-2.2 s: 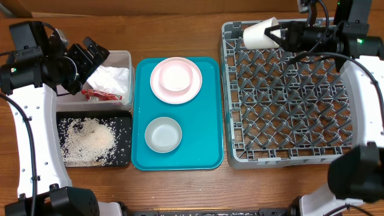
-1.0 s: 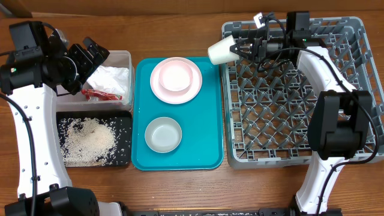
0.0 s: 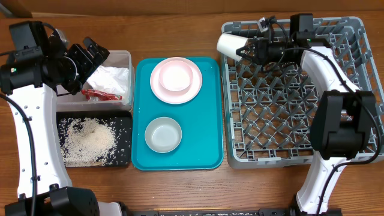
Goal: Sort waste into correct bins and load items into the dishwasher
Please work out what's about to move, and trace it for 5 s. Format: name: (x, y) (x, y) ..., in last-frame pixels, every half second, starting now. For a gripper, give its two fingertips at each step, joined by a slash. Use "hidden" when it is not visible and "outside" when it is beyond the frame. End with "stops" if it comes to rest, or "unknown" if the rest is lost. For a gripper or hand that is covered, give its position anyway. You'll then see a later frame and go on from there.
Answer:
white cup: (232, 46) (243, 47) (241, 58) (239, 64) stops
pink bowl: (176, 76) (176, 76) (176, 76) (176, 76) (176, 76) (176, 76) (176, 76) (190, 56) (242, 36) (262, 38) (258, 44)
robot's right gripper: (238, 53)/(238, 53) (243, 61)/(244, 61) (252, 68)/(255, 69) (238, 55)/(244, 53) (168, 78)/(177, 69) (167, 91)/(177, 82) (173, 89)/(173, 88) (180, 66)/(180, 66) (255, 31)/(255, 31) (265, 41)/(265, 41) (263, 45)/(263, 45)

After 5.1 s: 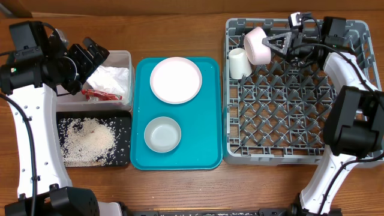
pink bowl: (257, 46) (258, 43) (259, 45) (261, 48) (262, 52) (264, 57) (265, 60) stops
grey bowl: (163, 134) (163, 134) (163, 134) (163, 134) (163, 134) (163, 134) (163, 134) (163, 134) hidden hidden (211, 85)
robot's right gripper: (263, 42)/(263, 42) (265, 34)/(265, 34) (266, 34)/(266, 35) (279, 31)/(277, 40) (292, 31)/(288, 52) (255, 33)/(276, 40) (161, 102)/(184, 89) (151, 143)/(159, 136) (154, 153)/(162, 145) (162, 148)/(162, 148) (187, 100)/(187, 100)

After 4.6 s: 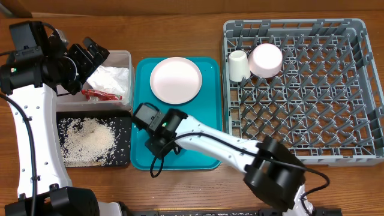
grey bowl: hidden (211, 85) (253, 76) (246, 88) (243, 92) (243, 97) (246, 101) (248, 102) (249, 102) (250, 103) hidden
robot's right gripper: (162, 145)/(162, 145) (202, 88)/(202, 88) (258, 73)/(258, 73) (253, 88)/(253, 88) (250, 90)/(250, 90) (249, 94)/(249, 94) (263, 91)/(264, 96) (281, 68)/(295, 77) (233, 95)/(246, 94) (237, 104)/(256, 103) (201, 110)/(227, 103)

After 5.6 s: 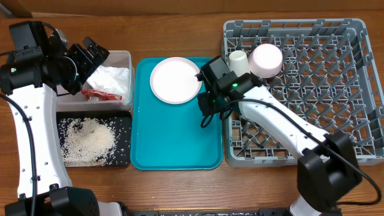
white cup: (239, 65) (242, 66) (249, 68) (253, 69) (253, 69) (253, 69) (253, 69) (253, 69) (253, 69) (253, 69) hidden
pink bowl: (265, 60) (268, 60) (274, 61) stops
grey dishwasher rack: (302, 92) (305, 92) (313, 91) (317, 90) stops
wooden chopstick: hidden hidden hidden hidden hidden hidden (219, 124) (219, 124) (219, 123) (222, 118) (241, 102)
robot's right gripper: (205, 106)/(207, 105) (224, 97)/(226, 97) (238, 92)/(241, 92) (229, 90)/(233, 90) (231, 99)/(235, 98) (224, 106)/(227, 105) (220, 109)/(223, 109) (218, 112)/(222, 111) (218, 113)/(222, 113) (215, 103)/(215, 103) (247, 85)/(247, 85)

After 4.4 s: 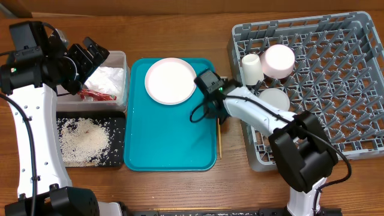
grey bowl: (271, 106) (271, 106) (271, 106) (271, 106) (271, 106) (271, 106) (271, 106) (271, 106) (268, 106) (265, 107) (261, 107)
grey dishwasher rack: (317, 90) (317, 90) (317, 90) (317, 90) (317, 90) (317, 90) (317, 90) (317, 90) (314, 91) (312, 92) (308, 92)
wooden chopstick: (218, 122) (236, 101) (258, 104) hidden hidden hidden hidden hidden hidden hidden hidden
robot's right gripper: (219, 111)/(219, 111) (237, 84)/(237, 84) (255, 90)/(255, 90) (249, 97)/(259, 95) (240, 102)/(248, 101) (238, 105)/(244, 104) (239, 98)/(247, 97) (245, 100)/(252, 99) (244, 103)/(248, 103) (244, 104)/(246, 104) (229, 105)/(231, 105)

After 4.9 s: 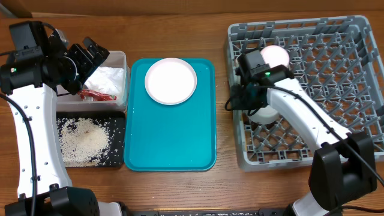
pink bowl: (272, 62) (265, 62) (259, 63) stops
grey bowl: (263, 107) (256, 107) (250, 107) stops
grey dishwasher rack: (310, 92) (303, 93) (297, 93) stops
robot's right gripper: (234, 104)/(236, 104) (223, 105)/(227, 104) (222, 117)/(228, 112) (213, 174)/(215, 167) (196, 196)/(199, 184) (207, 200)/(210, 192) (211, 213)/(213, 204) (213, 215)/(216, 204) (202, 208)/(204, 197) (197, 202)/(199, 192) (197, 198)/(198, 188)

